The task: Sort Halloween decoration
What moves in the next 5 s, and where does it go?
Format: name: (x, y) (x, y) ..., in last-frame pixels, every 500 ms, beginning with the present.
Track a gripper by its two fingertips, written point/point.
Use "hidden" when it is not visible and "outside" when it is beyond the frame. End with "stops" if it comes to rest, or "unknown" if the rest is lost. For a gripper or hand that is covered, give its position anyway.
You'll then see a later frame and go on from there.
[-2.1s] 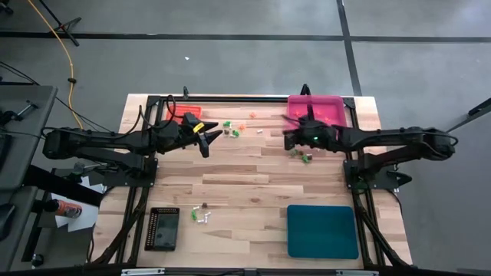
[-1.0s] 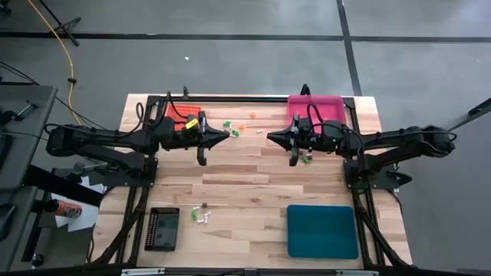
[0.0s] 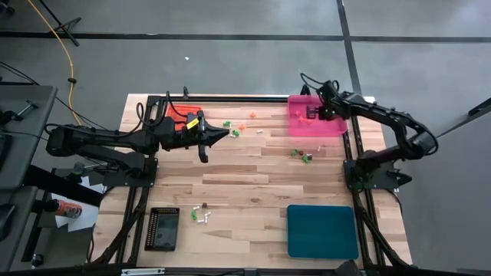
robot's left gripper: (230, 132)/(230, 132) (230, 132)/(230, 132) (230, 132)/(230, 132) (229, 131)/(229, 131) (230, 131)/(230, 131) (229, 133)/(229, 133) (229, 119)/(232, 123) (240, 122)/(246, 128) (238, 126)/(244, 131) (235, 130)/(236, 130) (244, 114)/(244, 114)
robot's right gripper: (320, 117)/(320, 117) (319, 118)/(320, 118) (313, 115)/(322, 115) (285, 116)/(288, 112) (273, 136)/(273, 135) (273, 135)/(273, 135) (273, 134)/(273, 134) (273, 133)/(273, 133) (273, 136)/(273, 135) stops

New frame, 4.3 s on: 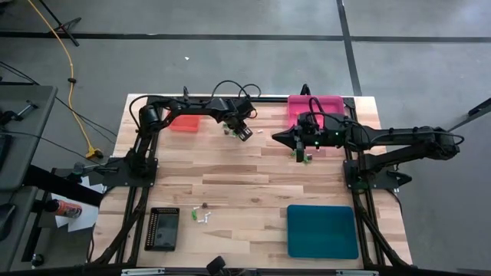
orange toy spider: hidden hidden hidden (239, 137) (241, 138) (242, 140) (242, 140) hidden (283, 144) (291, 137) (303, 125)
robot's left gripper: (237, 128)/(239, 130) (239, 121)/(239, 121) (244, 121)/(244, 121) (240, 138)/(240, 138) (242, 140)/(242, 140) (242, 141)/(242, 141) (238, 139)/(239, 141) (227, 128)/(229, 135) (233, 138)/(235, 144) stops
robot's right gripper: (273, 137)/(273, 137) (273, 137)/(273, 137) (272, 136)/(272, 136) (253, 143)/(254, 137) (242, 145)/(244, 135) (242, 142)/(243, 138) (243, 140)/(243, 140) (278, 140)/(278, 140) (282, 147)/(282, 147) (299, 116)/(299, 116) (314, 116)/(314, 116)

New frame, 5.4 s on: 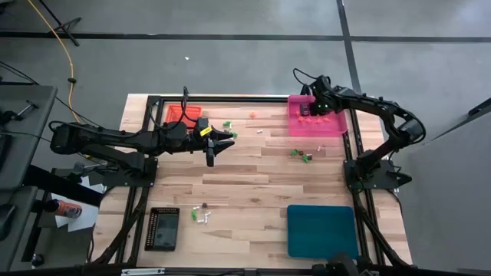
orange toy spider: (252, 115) (252, 115) (252, 115) (252, 115) (252, 115) (252, 115) (252, 115) (252, 115) hidden hidden (261, 146)
robot's left gripper: (233, 137)/(235, 143) (233, 136)/(234, 142) (233, 132)/(234, 137) (234, 134)/(234, 139) (234, 130)/(234, 134) (222, 111)/(221, 118) (219, 113)/(219, 119) (220, 115)/(220, 121) (219, 114)/(219, 120) (219, 114)/(220, 120) (229, 126)/(229, 131)
robot's right gripper: (312, 113)/(315, 112) (294, 114)/(301, 112) (267, 135)/(268, 127) (266, 140)/(267, 131) (266, 133)/(271, 129) (253, 113)/(259, 112) (248, 114)/(253, 114) (251, 116)/(256, 116) (257, 109)/(258, 109) (261, 118)/(261, 117) (262, 146)/(262, 146)

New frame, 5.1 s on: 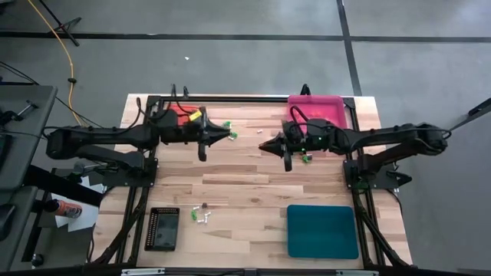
orange toy spider: (261, 146) (260, 144) (259, 142) (259, 141) hidden hidden hidden (312, 117) hidden hidden hidden
robot's left gripper: (230, 132)/(230, 134) (230, 146)/(230, 146) (230, 141)/(230, 141) (230, 141)/(230, 141) (230, 140)/(230, 140) (230, 140)/(230, 140) (230, 138)/(230, 138) (230, 138)/(230, 138) (229, 136)/(229, 136) (229, 133)/(229, 133) (228, 129)/(228, 129)
robot's right gripper: (260, 146)/(260, 146) (256, 142)/(256, 141) (257, 143)/(257, 143) (257, 141)/(257, 141) (293, 111)/(293, 111) (310, 119)/(310, 119) (310, 115)/(310, 115) (307, 114)/(315, 113) (283, 109)/(290, 106) (262, 132)/(265, 123) (259, 134)/(259, 131)

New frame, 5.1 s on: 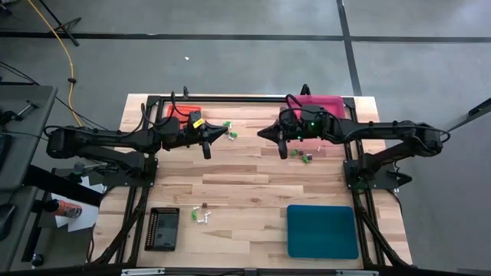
robot's left gripper: (228, 129)/(228, 129) (229, 131)/(229, 131) (229, 139)/(229, 139) (230, 140)/(230, 140) (230, 137)/(230, 137) (228, 143)/(228, 143) (221, 147)/(221, 147) stops
robot's right gripper: (258, 134)/(258, 133) (252, 140)/(252, 140) (248, 141)/(248, 141) (253, 146)/(253, 146) (267, 150)/(267, 150) (278, 150)/(278, 150) (273, 144)/(273, 144) (263, 143)/(263, 143) (262, 143)/(262, 143) (262, 143)/(262, 143) (262, 138)/(262, 138)

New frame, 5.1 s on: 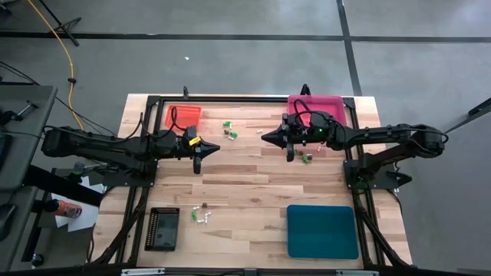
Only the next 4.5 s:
green toy figure: (305, 159) (305, 159) (305, 159) hidden hidden hidden (279, 159) (267, 153) (265, 158) (268, 179)
robot's right gripper: (262, 138)/(262, 138) (262, 138)/(262, 138) (273, 158)/(276, 156) (302, 161)/(308, 158) (302, 165)/(308, 163) (305, 163)/(307, 162) (298, 168)/(298, 168) (266, 156)/(266, 156) (264, 155)/(264, 155) (274, 199)/(274, 199)

